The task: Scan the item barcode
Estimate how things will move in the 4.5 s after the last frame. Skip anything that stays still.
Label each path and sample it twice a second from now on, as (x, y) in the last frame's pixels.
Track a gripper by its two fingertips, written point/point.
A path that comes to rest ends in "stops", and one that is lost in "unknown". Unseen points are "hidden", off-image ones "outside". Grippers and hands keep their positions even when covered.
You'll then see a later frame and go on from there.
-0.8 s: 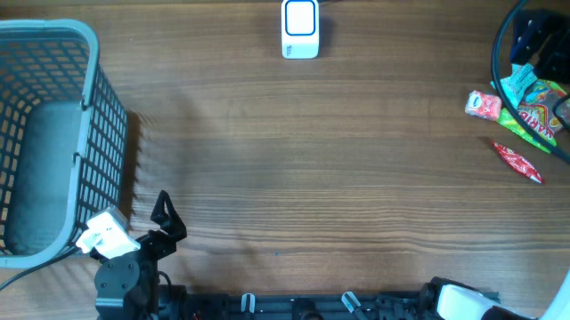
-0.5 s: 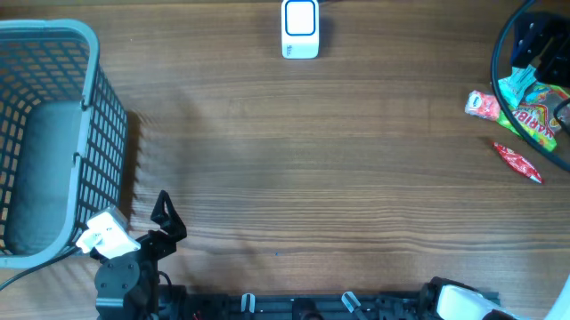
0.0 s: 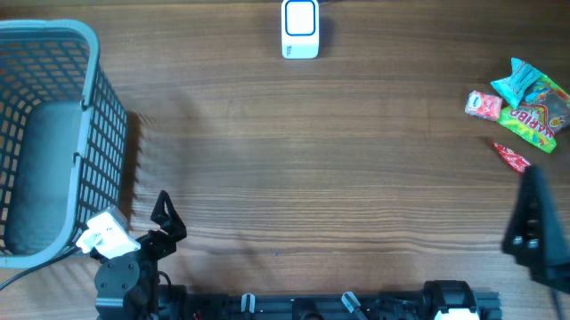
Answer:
robot's left gripper: (120, 215)/(163, 194) (120, 215)/(163, 194) (120, 215)/(163, 194) (120, 215)/(163, 194) (117, 210)/(160, 189) (132, 180)/(173, 165) (133, 176)/(177, 164) (142, 171)/(190, 167) (148, 169)/(197, 169) (148, 169)/(197, 169)
robot's right gripper: (531, 157)/outside (432, 168)/(502, 151) (409, 160)/(463, 152) (402, 167)/(451, 159) stops

